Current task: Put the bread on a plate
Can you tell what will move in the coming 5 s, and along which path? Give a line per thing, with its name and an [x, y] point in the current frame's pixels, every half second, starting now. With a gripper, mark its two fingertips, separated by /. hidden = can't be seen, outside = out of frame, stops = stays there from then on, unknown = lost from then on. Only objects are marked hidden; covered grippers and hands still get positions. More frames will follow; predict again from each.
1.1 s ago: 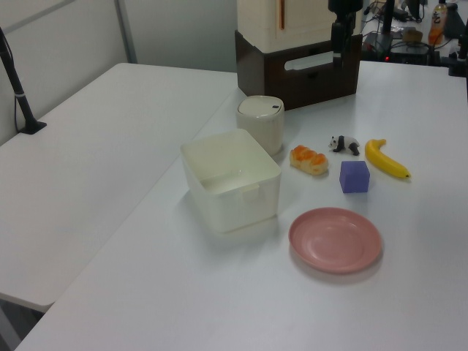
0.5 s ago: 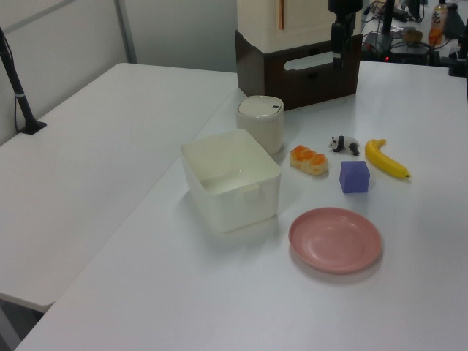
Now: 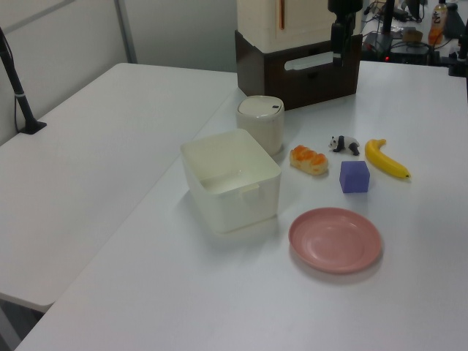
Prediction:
orange-topped bread roll: [309, 160] [309, 160] [309, 160] [309, 160] [309, 160] [309, 160] [309, 160] [309, 160] [308, 160] [308, 154] [315, 140]
gripper: [345, 51]/[337, 66] [345, 51]/[337, 66] [346, 52]/[336, 66] [341, 64]/[329, 78] [328, 94]/[315, 107] [324, 126]/[310, 139] [319, 140]/[305, 153] [316, 150]/[299, 163] [313, 160]/[302, 168] [311, 153]/[304, 159] [315, 137]/[310, 145]

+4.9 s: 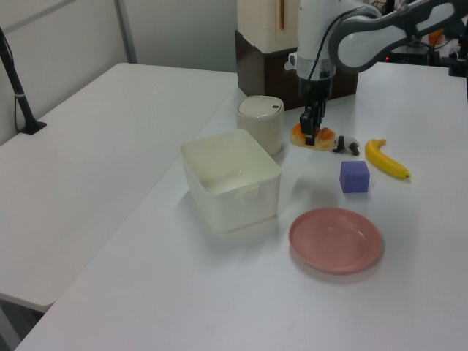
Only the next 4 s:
orange-topped bread roll: [313, 137] [324, 153] [335, 181] [337, 213] [335, 243] [334, 250] stops
gripper: [315, 136]/[310, 143] [324, 149]/[322, 159] [334, 177]/[336, 189] [331, 208]/[335, 225] [329, 216]/[334, 240] [318, 188]/[319, 213] [326, 108]/[317, 126] [340, 75]/[329, 91] [348, 68]/[337, 83]

